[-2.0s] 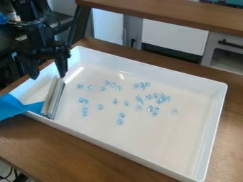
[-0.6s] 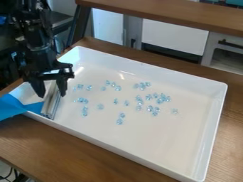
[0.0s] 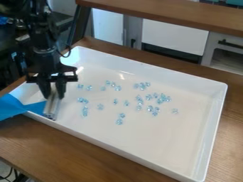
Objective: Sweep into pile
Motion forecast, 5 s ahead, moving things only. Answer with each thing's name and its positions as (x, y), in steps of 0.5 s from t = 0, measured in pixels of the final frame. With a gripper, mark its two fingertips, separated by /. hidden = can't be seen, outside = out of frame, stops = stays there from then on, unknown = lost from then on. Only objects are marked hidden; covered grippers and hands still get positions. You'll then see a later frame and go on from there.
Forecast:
silver metal bar: (54, 99) (69, 100) (90, 101) (122, 107) (147, 111) (172, 110) (196, 112) (177, 82) (103, 57) (82, 69) (90, 84)
blue crystal beads: (128, 99) (128, 99) (133, 100) (142, 101) (153, 101) (172, 101) (189, 104) (187, 105) stops
black robot gripper: (47, 98)/(61, 98) (62, 99)/(76, 99) (83, 100)/(97, 100) (115, 107)/(129, 106) (140, 110)/(154, 109) (165, 108)/(179, 107) (188, 110)/(203, 109) (169, 80)/(186, 76) (96, 53)/(112, 51) (75, 66)/(89, 65) (85, 81)/(98, 81)

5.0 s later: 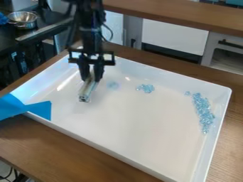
silver metal bar: (90, 84) (98, 88) (118, 92) (134, 97) (157, 105) (189, 113) (197, 104) (145, 73) (128, 88) (143, 100) (165, 106)
blue crystal beads: (187, 105) (187, 105) (188, 106) (190, 106) (193, 107) (199, 108) (203, 109) (202, 109) (202, 109) (203, 109) (206, 110)
black robot gripper: (85, 81)/(98, 81) (93, 84)/(105, 86) (113, 90)/(126, 92) (128, 93)/(141, 95) (152, 101)/(166, 103) (182, 110)/(197, 112) (190, 102)/(207, 103) (138, 72)/(152, 70) (121, 87)/(135, 85) (136, 98)/(150, 97) (159, 104)/(173, 104)

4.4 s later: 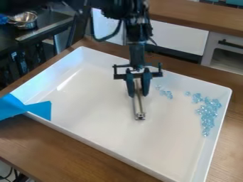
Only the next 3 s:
silver metal bar: (138, 99) (161, 105) (183, 111) (187, 108) (137, 83) (80, 73) (63, 87)
blue crystal beads: (202, 109) (205, 110) (208, 112) stops
black robot gripper: (132, 97)/(145, 96) (154, 103)/(168, 102) (177, 108)/(191, 108) (181, 105)/(195, 105) (130, 80)/(145, 79) (73, 69)/(87, 68) (57, 84)/(71, 85)

